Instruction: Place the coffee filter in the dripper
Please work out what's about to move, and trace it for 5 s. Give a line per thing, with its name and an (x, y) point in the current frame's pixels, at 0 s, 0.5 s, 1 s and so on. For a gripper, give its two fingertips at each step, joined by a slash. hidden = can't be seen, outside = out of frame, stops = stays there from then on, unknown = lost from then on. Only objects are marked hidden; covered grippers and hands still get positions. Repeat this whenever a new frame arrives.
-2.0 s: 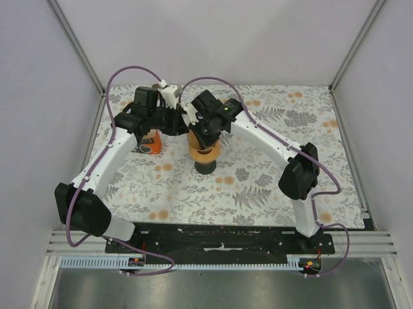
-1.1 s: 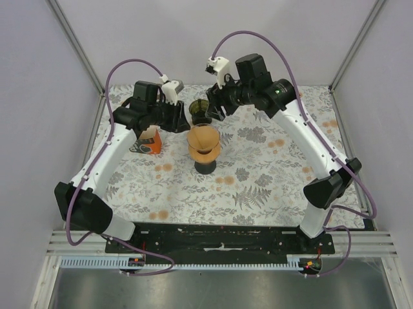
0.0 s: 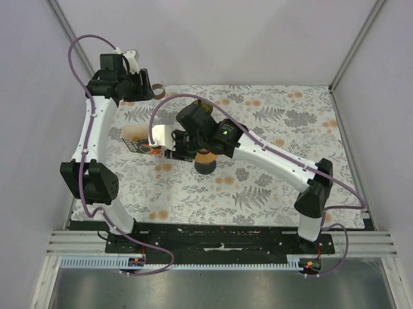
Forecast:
orange dripper on black stand: (205, 149) (205, 149) (205, 149) (205, 149) (222, 148) (258, 148) (268, 147) stops
small glass cup: (157, 91) (157, 91) (157, 91) (157, 91) (157, 91) (157, 91) (157, 91) (157, 91) (158, 92) (161, 96) (178, 119)
robot's left gripper: (141, 97)/(154, 96) (128, 90)/(141, 88) (128, 86)/(141, 85) (128, 86)/(140, 85) (126, 83)/(139, 81) (132, 85)/(143, 83) (137, 93)/(147, 91) (130, 84)/(143, 79) (146, 91)/(154, 87) (157, 91)/(157, 91) (182, 104)/(183, 104)
robot's right gripper: (174, 157)/(174, 147) (166, 162)/(166, 162) (175, 170)/(175, 170) (187, 166)/(187, 166) (210, 164)/(210, 164) (245, 164)/(245, 164) (236, 161)/(236, 160) (197, 142)/(209, 124) (206, 142)/(221, 125) (211, 142)/(227, 126) (228, 117)/(248, 103)

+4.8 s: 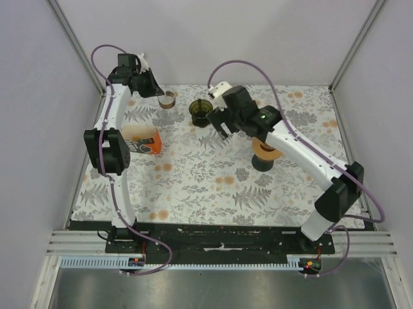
small glass cup: (166, 99) (198, 152) (197, 160) stops
dark green dripper: (201, 113) (201, 113) (201, 113) (201, 113) (201, 113) (202, 113) (192, 102) (191, 125) (193, 141) (196, 150) (197, 151)
robot's left gripper: (164, 94)/(164, 94) (200, 144)/(200, 144) (199, 151)/(200, 153) (199, 114)/(206, 121) (184, 111)/(198, 110) (194, 112)/(194, 112) (189, 104)/(189, 104) (186, 114)/(186, 114) (189, 137)/(189, 137) (194, 144)/(194, 144) (191, 138)/(198, 145)
robot's right gripper: (221, 128)/(240, 114) (228, 120)/(248, 106) (231, 125)/(252, 111) (231, 123)/(251, 108) (232, 122)/(252, 108) (233, 123)/(253, 109) (236, 121)/(257, 107) (232, 117)/(252, 101) (231, 122)/(251, 107) stops

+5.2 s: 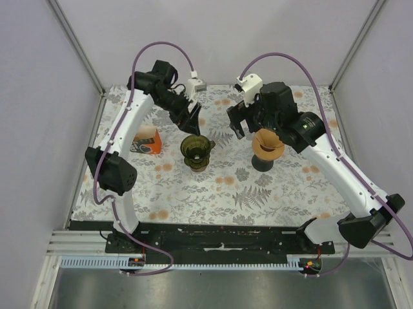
brown paper coffee filter: hidden hidden hidden hidden (145, 135) (143, 127) (144, 117) (173, 119) (187, 125) (191, 128) (198, 125)
robot's left gripper: (191, 124)/(199, 134) (143, 116)/(152, 118) (137, 135)/(151, 139) (146, 141)/(150, 142) (147, 132)/(147, 132) (141, 115)/(141, 115) (152, 105)/(152, 105) (186, 104)/(186, 104) (202, 113)/(202, 113) (204, 114)/(204, 114) (204, 116)/(204, 116)
robot's right gripper: (232, 125)/(252, 110) (232, 125)/(251, 109) (230, 127)/(248, 111) (229, 128)/(247, 112) (229, 128)/(247, 113) (229, 128)/(247, 113) (224, 117)/(242, 100) (215, 113)/(230, 93) (212, 134)/(212, 110) (205, 132)/(204, 112) (201, 131)/(199, 119)

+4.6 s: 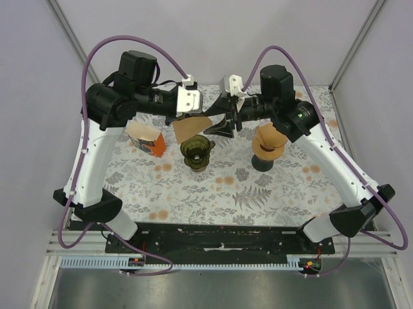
brown paper coffee filter: (191, 128) (201, 124) (210, 120) (206, 124) (201, 128) (198, 118) (198, 101) (200, 95) (203, 95) (206, 103) (205, 138)
robot's left gripper: (204, 115)/(204, 115) (205, 117)/(205, 117) (201, 108)/(205, 120) (202, 99)/(210, 113) (203, 110)/(210, 123) (200, 117)/(200, 117) (186, 93)/(186, 93) (190, 85)/(190, 85) (189, 79)/(189, 79) (181, 86)/(198, 100) (190, 114)/(207, 129)
robot's right gripper: (204, 131)/(203, 115) (198, 126)/(197, 120) (208, 123)/(208, 123) (216, 126)/(216, 126) (209, 131)/(209, 131) (211, 130)/(211, 126) (208, 105)/(228, 89) (192, 93)/(203, 95) (204, 93)/(204, 93) (209, 99)/(209, 99) (205, 137)/(205, 137)

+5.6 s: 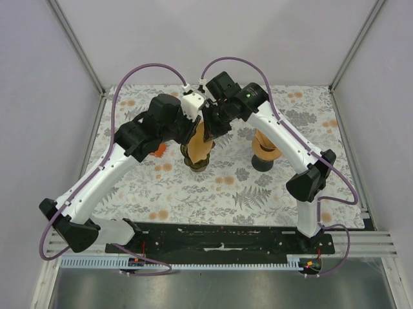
brown paper coffee filter: (200, 143) (192, 141) (193, 142) (194, 142) (196, 143) (196, 143) (196, 143) (196, 142) (198, 144) stops
robot's left gripper: (189, 128)/(195, 132) (185, 135)/(185, 135) (186, 138)/(186, 138) (186, 138)/(186, 138) (178, 134)/(187, 136) (175, 141)/(183, 142) (178, 146)/(183, 147) (182, 147)/(184, 147) (183, 146)/(185, 146) (186, 144)/(186, 144) (187, 143)/(188, 143)
robot's right gripper: (205, 141)/(205, 141) (200, 138)/(207, 137) (196, 127)/(196, 127) (194, 142)/(194, 142) (195, 150)/(195, 150) (194, 152)/(194, 152) stops

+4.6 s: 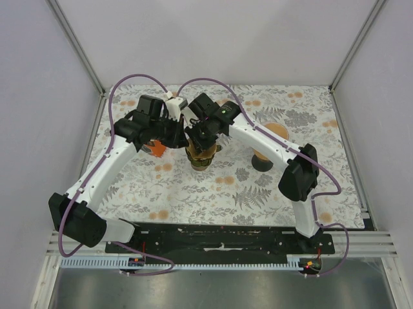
robot's left gripper: (186, 143)/(187, 144) (185, 143)/(185, 143) (182, 144)/(182, 144) (183, 143)/(183, 143) (183, 143)/(183, 143) (183, 143)/(183, 143) (182, 143)/(184, 143) (179, 139)/(188, 141) (173, 131)/(186, 135) (129, 123)/(146, 121) (127, 147)/(144, 144)
robot's right gripper: (197, 153)/(198, 152) (196, 150)/(196, 150) (193, 138)/(193, 138) (187, 162)/(189, 145) (187, 172)/(187, 156) (190, 163)/(190, 162) (191, 168)/(191, 160) (191, 173)/(192, 153) (190, 163)/(194, 137) (273, 94)/(297, 91) (318, 124)/(339, 136)

